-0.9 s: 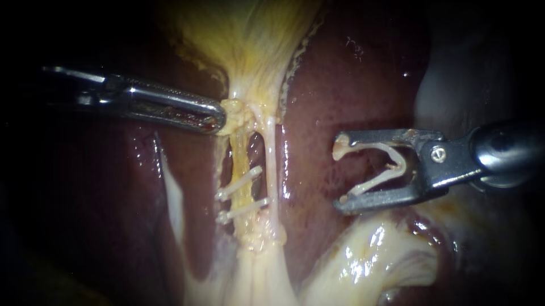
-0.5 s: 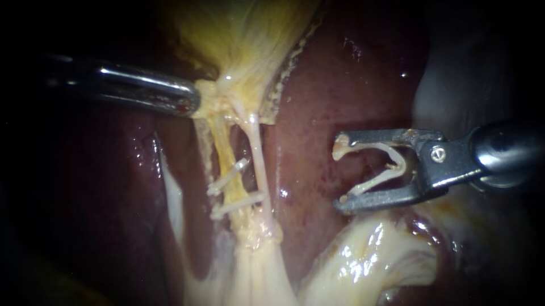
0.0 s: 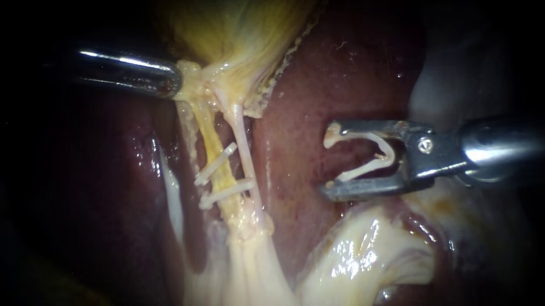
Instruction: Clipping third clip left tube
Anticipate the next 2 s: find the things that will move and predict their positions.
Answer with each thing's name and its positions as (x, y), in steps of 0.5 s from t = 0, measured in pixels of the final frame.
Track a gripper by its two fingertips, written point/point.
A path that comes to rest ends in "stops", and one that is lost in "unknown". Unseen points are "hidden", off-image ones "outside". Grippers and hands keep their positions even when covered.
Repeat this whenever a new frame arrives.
white surgical clip: (361, 155) (300, 147) (275, 150) (250, 152) (229, 151)
left gripper: (181, 77)/(179, 87) (187, 82)/(185, 92) (189, 85)/(187, 94) (192, 88)/(189, 97) (194, 90)/(192, 100)
right gripper: (327, 128)/(322, 190) (272, 125)/(257, 179) (249, 131)/(232, 180) (227, 138)/(208, 181) (211, 138)/(192, 174)

